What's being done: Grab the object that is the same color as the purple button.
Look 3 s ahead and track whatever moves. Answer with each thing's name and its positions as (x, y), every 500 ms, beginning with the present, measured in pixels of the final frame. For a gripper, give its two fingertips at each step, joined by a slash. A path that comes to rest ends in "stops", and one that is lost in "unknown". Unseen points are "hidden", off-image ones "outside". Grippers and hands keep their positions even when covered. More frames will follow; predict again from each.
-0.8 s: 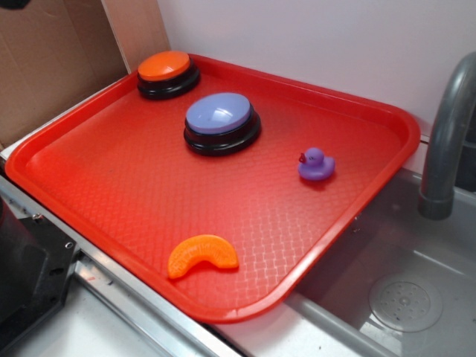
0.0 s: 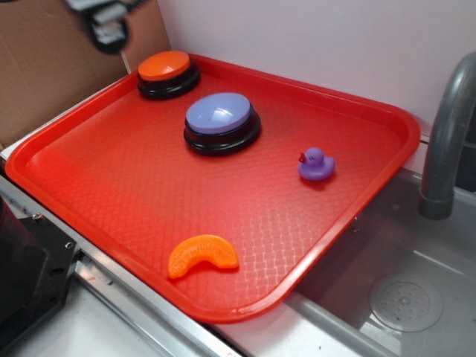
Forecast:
purple rubber duck: (317, 165) (317, 165) (317, 165) (317, 165) (317, 165) (304, 157) (271, 123)
robot's right gripper: (94, 13)/(117, 36) (264, 74)/(267, 111) (325, 130)/(321, 167) (330, 154)/(327, 184) (331, 156)/(328, 181) (318, 158)/(317, 183) (279, 108)/(287, 128)

